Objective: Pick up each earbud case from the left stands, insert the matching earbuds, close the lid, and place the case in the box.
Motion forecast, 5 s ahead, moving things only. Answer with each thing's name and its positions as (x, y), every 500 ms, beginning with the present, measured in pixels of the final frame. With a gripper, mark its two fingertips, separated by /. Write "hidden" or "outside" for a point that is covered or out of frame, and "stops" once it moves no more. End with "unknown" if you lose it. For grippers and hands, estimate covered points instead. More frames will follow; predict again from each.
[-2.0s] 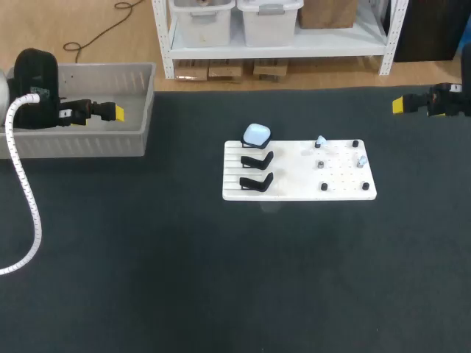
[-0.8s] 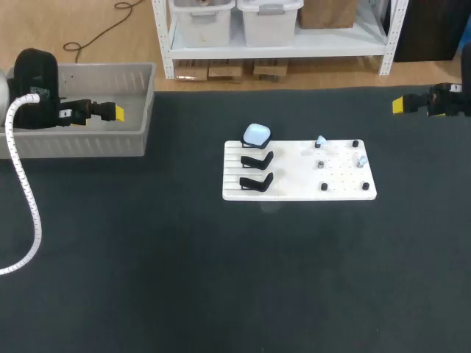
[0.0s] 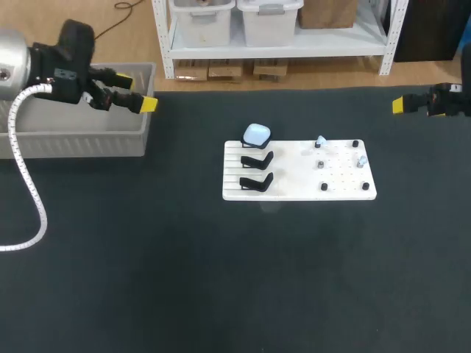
robot's left gripper: (133, 84)/(153, 104) (172, 81)/(177, 111) (193, 95)/(194, 122) (210, 102)/(209, 130) (229, 110)/(228, 139) (240, 122)/(238, 149) (244, 122)/(242, 148) (251, 124)/(250, 146) (255, 125)/(254, 144) (256, 127)/(255, 143) (257, 130)/(256, 142)

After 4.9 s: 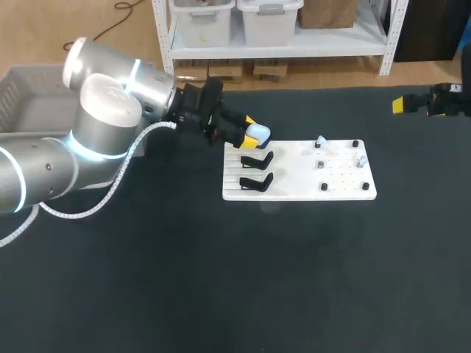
light blue earbud case: (257, 135) (257, 134) (254, 121) (252, 112) (250, 115) (251, 119) (255, 124) (260, 128) (261, 133) stops
robot's left gripper: (257, 129)/(257, 143) (257, 133)/(257, 140) (256, 123)/(255, 131) (254, 111)/(253, 119) (252, 114)/(251, 123) (251, 115)/(251, 124) (261, 126)/(260, 135) (263, 127)/(263, 136) stops
robot's right gripper: (395, 109)/(428, 112) (395, 109)/(428, 112) (395, 109)/(428, 112) (395, 109)/(428, 112) (395, 109)/(428, 112) (395, 109)/(428, 112) (392, 115)/(424, 115) (362, 143)/(394, 136) (327, 159)/(361, 148) (303, 162)/(337, 149) (277, 151)/(313, 141)

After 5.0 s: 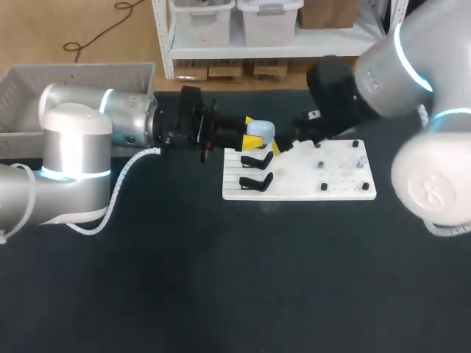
robot's right gripper: (277, 151)/(313, 141) (270, 146)/(305, 135) (267, 146)/(303, 136) (266, 139)/(302, 131) (265, 137)/(301, 128) (263, 121)/(300, 113) (296, 125)/(336, 112) (351, 155)/(392, 135) (352, 165)/(386, 147) (362, 160)/(377, 152) (359, 165)/(374, 157)

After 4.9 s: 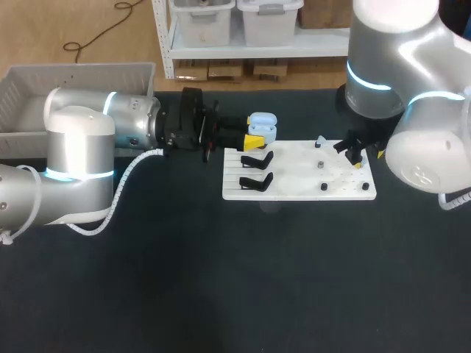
light blue earbud: (362, 161) (362, 161) (362, 161) (363, 161) (363, 160) (364, 158) (365, 155) (363, 152) (358, 148) (352, 144) (346, 140)
robot's right gripper: (359, 164)/(374, 156) (361, 166)/(373, 159) (360, 167)/(372, 161) (363, 166)/(370, 162) (361, 165)/(372, 160) (362, 165)/(369, 161) (362, 163)/(369, 159) (365, 158)/(372, 154) (357, 149)/(366, 146) (353, 148)/(362, 145) (344, 139)/(354, 137)

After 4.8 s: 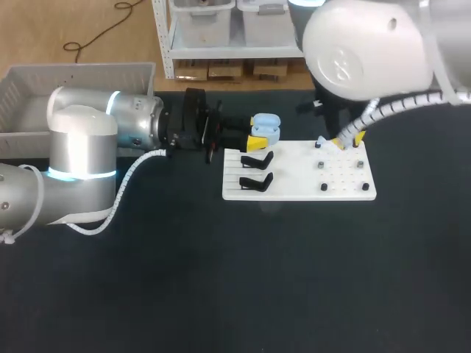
light blue earbud: (348, 142) (343, 138) (338, 135) (333, 131) (327, 126) (321, 121) (314, 120) (306, 121) (296, 122) (283, 124) (275, 126)
robot's right gripper: (346, 146)/(355, 144) (341, 131)/(351, 131) (340, 135)/(350, 135) (329, 131)/(338, 132) (323, 126)/(331, 128) (321, 124)/(329, 126) (303, 119)/(311, 122) (300, 124)/(307, 127) (295, 126)/(303, 128) (283, 127)/(290, 130) (273, 128)/(280, 130)

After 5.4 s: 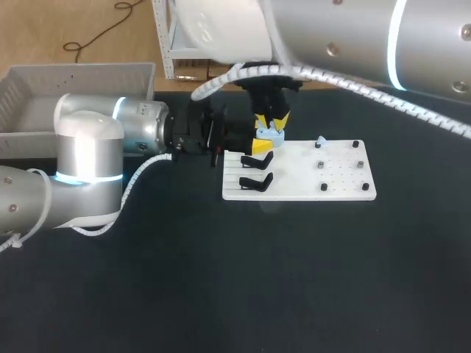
robot's right gripper: (272, 128)/(280, 130) (275, 130)/(282, 132) (273, 128)/(280, 130) (274, 129)/(281, 130) (273, 129)/(280, 131) (269, 128)/(281, 131) (271, 114)/(287, 118) (310, 114)/(332, 119) (328, 118)/(351, 125) (327, 122)/(362, 131) (321, 120)/(361, 132)

